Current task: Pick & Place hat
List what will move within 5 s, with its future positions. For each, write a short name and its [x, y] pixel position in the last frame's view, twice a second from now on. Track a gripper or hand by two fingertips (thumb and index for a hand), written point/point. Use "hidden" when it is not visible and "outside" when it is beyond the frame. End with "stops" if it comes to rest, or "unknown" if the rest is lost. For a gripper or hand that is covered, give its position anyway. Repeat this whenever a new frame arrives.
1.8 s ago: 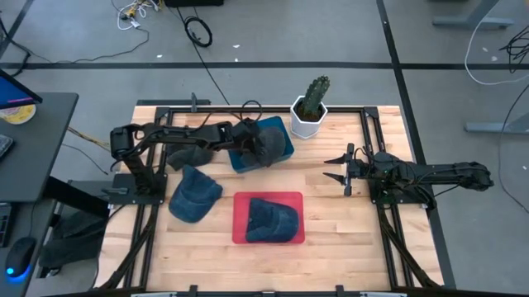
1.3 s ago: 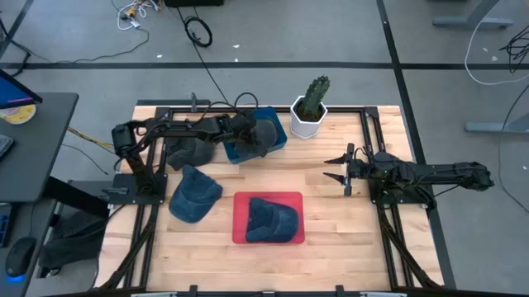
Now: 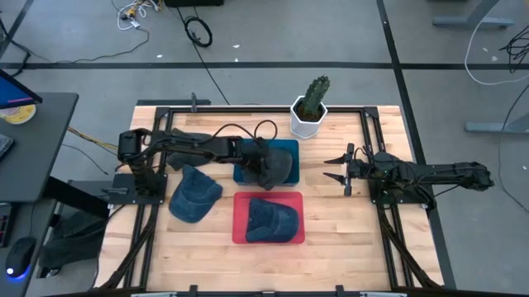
dark gray cap: [268, 167] [264, 158] [264, 150] [264, 149] [264, 150] [264, 151] [264, 150] [263, 147] [261, 141] [261, 137] [262, 144]
teal plastic bin: [266, 163] [264, 154] [264, 150] [264, 149] [264, 149] [264, 149] [264, 148] [263, 147] [262, 141] [262, 136] [264, 146]
left gripper: [263, 169]/[260, 172] [260, 159]/[257, 162] [262, 152]/[258, 165] [261, 157]/[255, 174] [258, 166]/[251, 184] [256, 175]/[248, 194] [255, 171]/[248, 189] [254, 166]/[248, 184] [253, 156]/[249, 172] [253, 145]/[251, 159] [249, 154]/[248, 164]

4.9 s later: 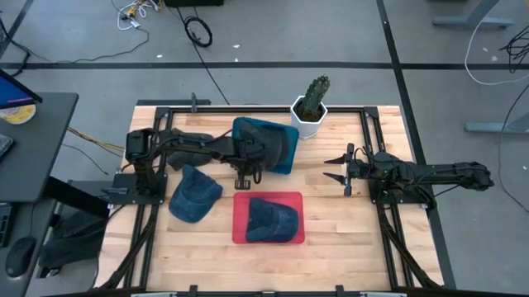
left gripper: [250, 153]/[248, 163] [248, 159]/[246, 166] [253, 164]/[252, 169] [254, 157]/[253, 161] [252, 156]/[252, 161] [247, 160]/[244, 173] [237, 169]/[231, 187] [219, 184]/[210, 201] [201, 198]/[189, 214] [199, 194]/[189, 209] [196, 201]/[193, 205]

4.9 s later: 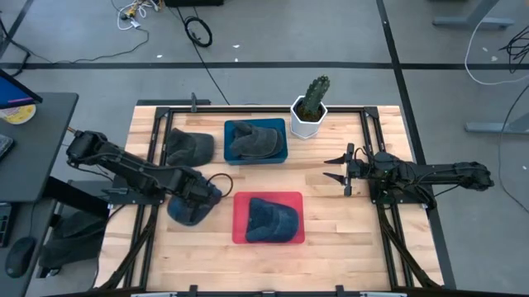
blue denim cap: [193, 198] [203, 199] [228, 202] [251, 211] [259, 215] [258, 215] [256, 215] stops
left gripper: [195, 200]/[192, 205] [199, 204]/[196, 207] [223, 208]/[220, 211] [245, 216]/[243, 220] [254, 221]/[251, 224] [254, 220]/[251, 223] [253, 218]/[249, 223] [247, 210]/[241, 220] [235, 194]/[228, 210] [217, 170]/[212, 189] [196, 143]/[197, 161]

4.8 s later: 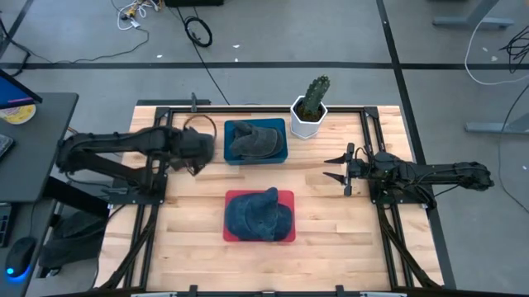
dark gray cap: [188, 149] [188, 149] [189, 149] [189, 150] [191, 151] [198, 140] [220, 130] [242, 134] [255, 138] stops
left gripper: [201, 148]/[199, 166] [189, 137]/[193, 153] [185, 139]/[192, 153] [187, 144]/[191, 151] [189, 147]/[192, 150] [195, 137]/[197, 140] [214, 129]/[216, 133] [237, 134]/[239, 137] [253, 137]/[254, 141] [255, 136]/[256, 145] [254, 147]/[252, 163]

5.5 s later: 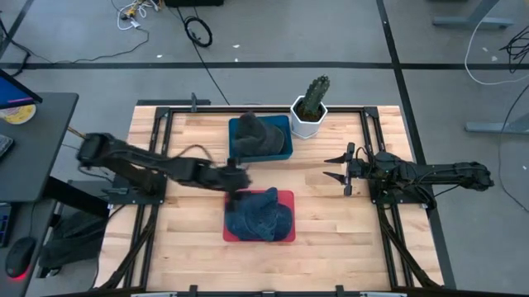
left gripper: [251, 179]/[244, 196] [230, 173]/[227, 183] [213, 160]/[213, 170] [205, 159]/[205, 169] [205, 162]/[205, 172] stops

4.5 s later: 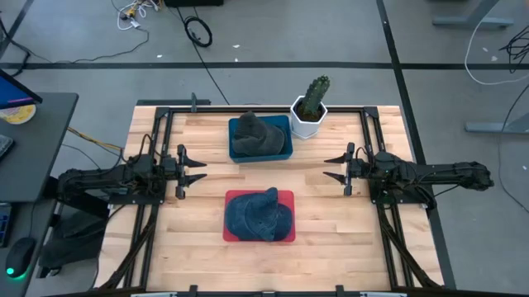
human hand: outside outside outside outside outside [0, 292]/[2, 277] [0, 282]/[5, 268] [0, 270]/[8, 256] [0, 266]/[9, 252] stops

